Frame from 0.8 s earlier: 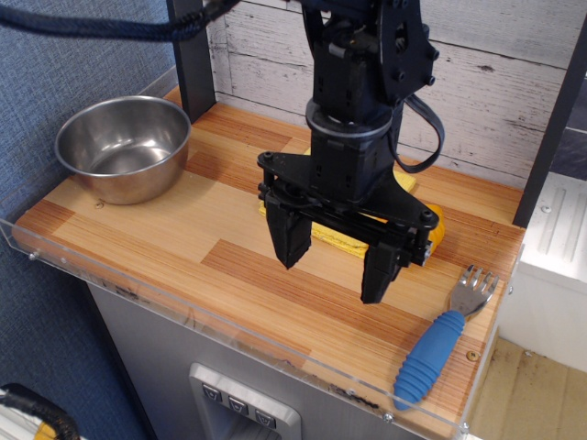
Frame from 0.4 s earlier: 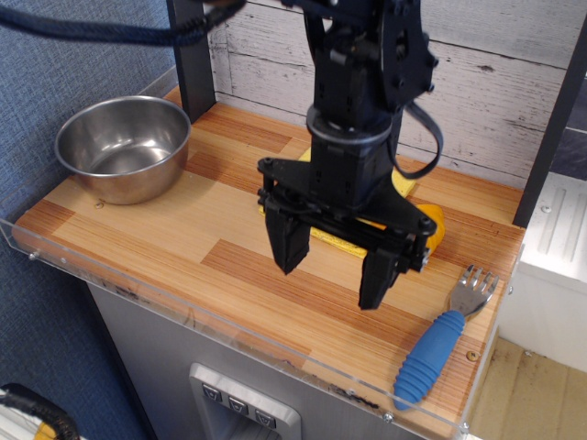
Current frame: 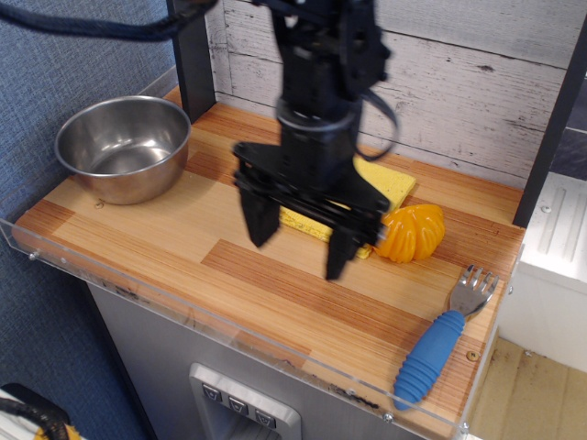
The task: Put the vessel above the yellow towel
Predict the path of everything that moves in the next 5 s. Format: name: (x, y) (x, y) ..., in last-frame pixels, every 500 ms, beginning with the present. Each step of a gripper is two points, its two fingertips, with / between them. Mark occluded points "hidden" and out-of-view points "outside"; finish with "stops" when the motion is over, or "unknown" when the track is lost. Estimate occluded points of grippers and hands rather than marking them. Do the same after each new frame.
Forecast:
steel bowl: (124, 149) (124, 149) (124, 149) (124, 149) (121, 149) (106, 158) (107, 151) (193, 148) (312, 168) (322, 163) (323, 159)
black robot gripper: (260, 245)/(333, 279) (200, 179)/(264, 201) (160, 159)/(219, 177) (128, 148)/(183, 163) (142, 159)/(179, 169) (142, 157)/(162, 164) (149, 130)/(161, 137) (237, 125)/(252, 133) (361, 152)/(379, 160) (371, 147)/(389, 155) (373, 148)/(391, 156)

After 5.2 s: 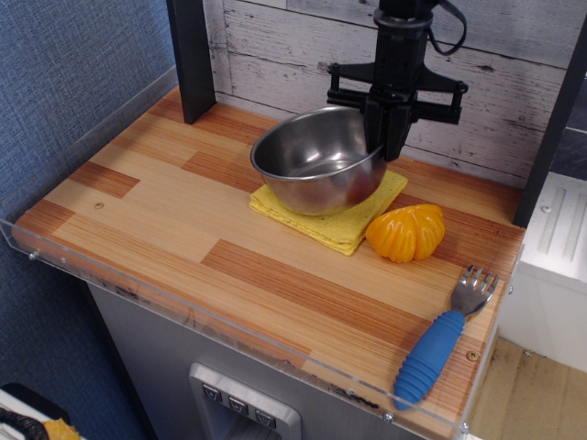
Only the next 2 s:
black robot gripper: (372, 153)/(391, 161) (316, 126)/(357, 134) (259, 98)/(323, 106) (213, 115)/(284, 127) (173, 160)/(242, 180)

